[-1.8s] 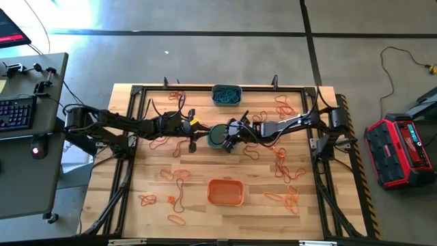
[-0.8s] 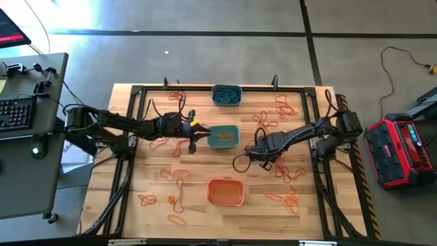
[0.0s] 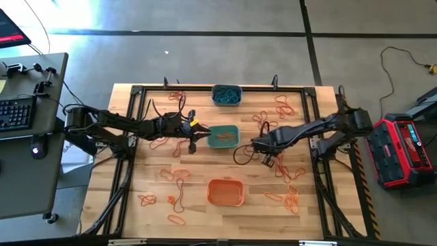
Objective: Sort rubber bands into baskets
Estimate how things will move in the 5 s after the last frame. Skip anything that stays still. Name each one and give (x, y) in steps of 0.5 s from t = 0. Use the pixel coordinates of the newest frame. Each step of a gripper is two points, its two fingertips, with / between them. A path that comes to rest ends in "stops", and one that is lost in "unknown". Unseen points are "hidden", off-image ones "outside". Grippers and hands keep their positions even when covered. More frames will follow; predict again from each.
robot's right gripper: (271, 150)/(272, 150) (257, 142)/(257, 142) (229, 139)/(229, 139) (227, 132)/(227, 132) (220, 137)/(223, 131) (228, 150)/(228, 150) (243, 174)/(243, 173) (271, 191)/(273, 190) (287, 195)/(291, 193) (290, 196)/(294, 194) (291, 196)/(292, 195)

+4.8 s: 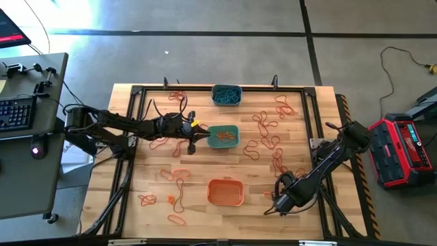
robot's right gripper: (291, 195)/(292, 195) (291, 195)/(291, 195) (287, 192)/(288, 192) (287, 192)/(288, 192) (287, 192)/(291, 190) (291, 190)/(292, 190) (279, 174)/(279, 174) (249, 149)/(249, 149) (235, 124)/(235, 124) (224, 129)/(224, 128) (223, 132)/(225, 129)

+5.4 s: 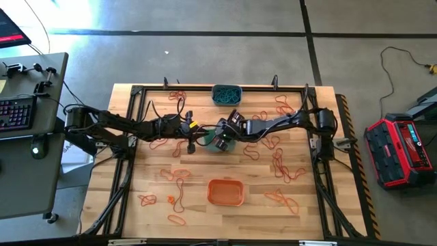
green basket: (220, 139) (223, 139) (223, 134) (224, 133) (226, 132) stops
orange rubber band: (182, 173) (182, 173) (182, 173) (182, 173) (182, 173) (182, 173) (182, 173) (182, 173) (182, 173) (182, 173) (189, 163)
robot's left gripper: (209, 132)/(209, 134) (208, 133)/(209, 134) (206, 138)/(206, 140) (204, 136)/(204, 137) (209, 129)/(210, 131) (209, 126)/(210, 127) (207, 121)/(207, 123) (202, 127)/(203, 128) (187, 161)/(187, 162) (178, 169)/(178, 173) (178, 169)/(178, 170)
robot's right gripper: (220, 131)/(223, 128) (222, 139)/(223, 136) (231, 124)/(231, 124) (232, 123)/(232, 123) (249, 121)/(249, 121) (249, 128)/(249, 128) (251, 131)/(251, 131) (243, 127)/(243, 127) (241, 136)/(241, 136) (241, 140)/(241, 140) (241, 140)/(241, 140)

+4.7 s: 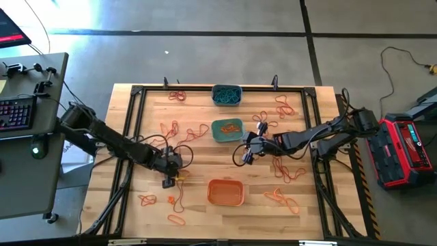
orange rubber band: (182, 173) (194, 156) (207, 139) (218, 130) (225, 127) stops
robot's left gripper: (178, 168)/(178, 173) (182, 163)/(182, 163) (202, 135)/(202, 135) (214, 124)/(214, 124) (221, 124)/(221, 124) (223, 124)/(223, 128) (226, 126)/(226, 131) (198, 123)/(200, 127) (169, 126)/(172, 130) (161, 121)/(165, 124) (165, 125)/(166, 129)
robot's right gripper: (241, 140)/(241, 140) (241, 140)/(241, 140) (241, 141)/(241, 141) (241, 140)/(241, 140) (243, 135)/(243, 135) (248, 128)/(248, 128) (245, 134)/(245, 134) (244, 140)/(244, 140) stops

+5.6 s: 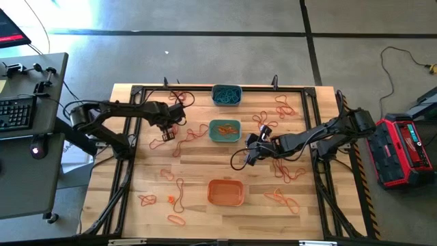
orange rubber band: hidden hidden hidden hidden hidden hidden hidden hidden hidden (204, 125) (219, 127)
robot's left gripper: (167, 124)/(167, 124) (163, 125)/(163, 127) (164, 122)/(164, 126) (163, 125)/(163, 127) (174, 119)/(174, 119) (169, 122)/(168, 125) (168, 119)/(167, 123) (165, 122)/(164, 125) (173, 118)/(173, 118) (204, 118)/(204, 118) (216, 119)/(216, 119)

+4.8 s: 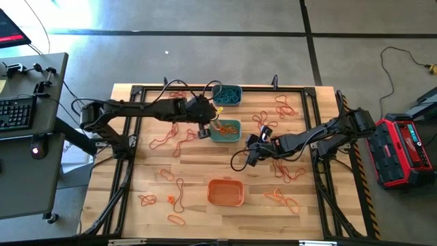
robot's left gripper: (213, 117)/(213, 117) (218, 122)/(218, 123) (219, 123)/(219, 129) (228, 134)/(228, 138) (232, 141)/(232, 145) (233, 142)/(233, 146) (232, 140)/(233, 143) (226, 144)/(226, 148) (212, 137)/(213, 140) (207, 136)/(208, 139) (206, 136)/(207, 140)
robot's right gripper: (247, 142)/(247, 142) (247, 142)/(247, 142) (247, 142)/(247, 142) (248, 151)/(248, 151) (263, 180)/(263, 180) (277, 190)/(278, 186) stops

